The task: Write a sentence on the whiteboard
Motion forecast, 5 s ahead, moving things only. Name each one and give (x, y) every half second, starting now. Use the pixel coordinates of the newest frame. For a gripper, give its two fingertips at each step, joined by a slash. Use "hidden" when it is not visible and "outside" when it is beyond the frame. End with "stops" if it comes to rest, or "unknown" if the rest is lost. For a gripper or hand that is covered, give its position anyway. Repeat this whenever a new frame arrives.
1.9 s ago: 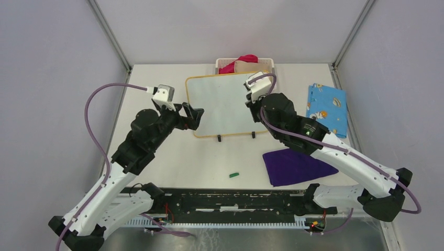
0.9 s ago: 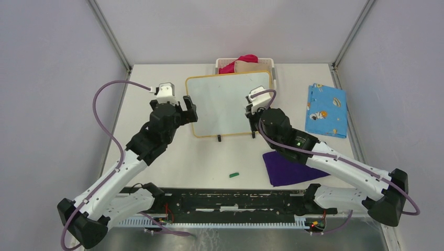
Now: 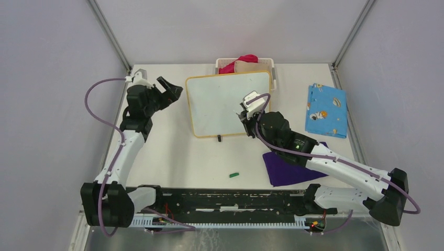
white marker pen: (243, 119) (241, 116) (238, 117) (229, 117) (220, 113) (219, 113) (219, 114) (221, 116) stops
robot's left gripper: (168, 97)/(182, 89) (176, 98)/(189, 92) (189, 105)/(198, 105) (194, 108)/(200, 109) (195, 111)/(200, 111) (198, 113)/(203, 114) (200, 116)/(203, 116) (202, 116)/(204, 117) (202, 119)/(205, 120) stops
robot's right gripper: (240, 114)/(242, 113) (238, 113)/(240, 112) (237, 115)/(239, 114) (225, 119)/(227, 117) (217, 111)/(219, 110) (217, 111)/(219, 110) (218, 112)/(219, 111) stops

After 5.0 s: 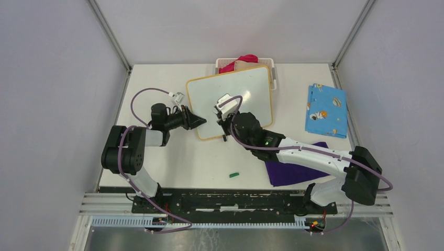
white marker pen: (221, 120) (223, 112) (224, 105) (236, 105) (241, 109) (242, 110) (243, 111) (243, 111) (241, 111) stops
robot's left gripper: (203, 120)/(206, 120) (204, 120)/(206, 121) (194, 114)/(205, 115) (159, 106)/(175, 98) (156, 113)/(173, 104) (155, 107)/(174, 98) (172, 113)/(189, 112) (186, 114)/(198, 114) (193, 117)/(203, 120) (202, 118)/(206, 122) (203, 119)/(206, 121)
robot's right gripper: (219, 115)/(220, 113) (206, 101)/(208, 100) (220, 102)/(222, 101) (235, 103)/(237, 102) (240, 106)/(242, 105) (241, 107)/(243, 106) (242, 109)/(243, 108) (242, 109)/(243, 108) (240, 110)/(242, 109) stops

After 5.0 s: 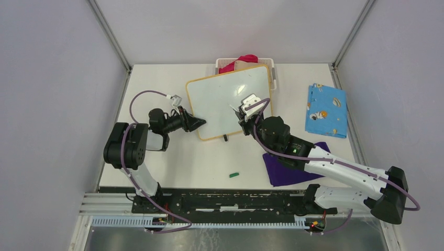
robot's right gripper: (237, 111)/(239, 110) (235, 111)/(237, 110) (234, 112)/(236, 111) (215, 106)/(217, 105) (213, 103)/(215, 102) (208, 99)/(209, 97) (209, 97)/(210, 95) (210, 96)/(212, 95) (219, 95)/(220, 94) (218, 97)/(220, 95) (216, 98)/(217, 97)

